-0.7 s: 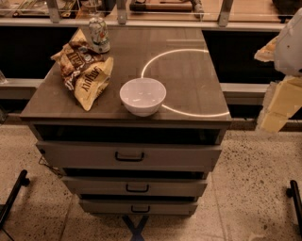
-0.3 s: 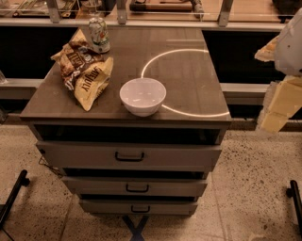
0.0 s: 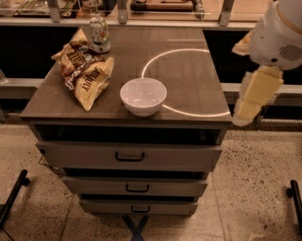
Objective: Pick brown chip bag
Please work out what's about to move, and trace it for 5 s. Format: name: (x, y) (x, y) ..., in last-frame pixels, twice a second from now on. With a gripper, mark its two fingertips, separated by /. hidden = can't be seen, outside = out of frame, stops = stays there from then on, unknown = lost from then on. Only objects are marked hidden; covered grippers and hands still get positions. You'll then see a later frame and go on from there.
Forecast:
robot gripper with yellow fingers: (241, 123)/(234, 51) (182, 101)/(181, 40) (134, 88)/(140, 36) (105, 84)/(117, 36) (102, 85)/(118, 38) (89, 82)/(112, 42) (76, 79)/(107, 46) (74, 85)/(100, 55) (71, 92)/(93, 64) (75, 90)/(87, 72) (75, 88)/(86, 74)

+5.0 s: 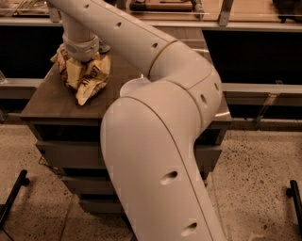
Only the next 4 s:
brown chip bag: (82, 71) (82, 70) (82, 70) (83, 70) (83, 70) (83, 70) (83, 70) (83, 62) (84, 38)
robot gripper with yellow fingers: (75, 88)/(86, 74) (76, 88)/(86, 74) (76, 88)/(86, 75) (76, 88)/(85, 75) (76, 88)/(85, 75) (76, 88)/(85, 75) (76, 88)/(85, 75) (77, 79)/(86, 67) (80, 53)/(89, 42)

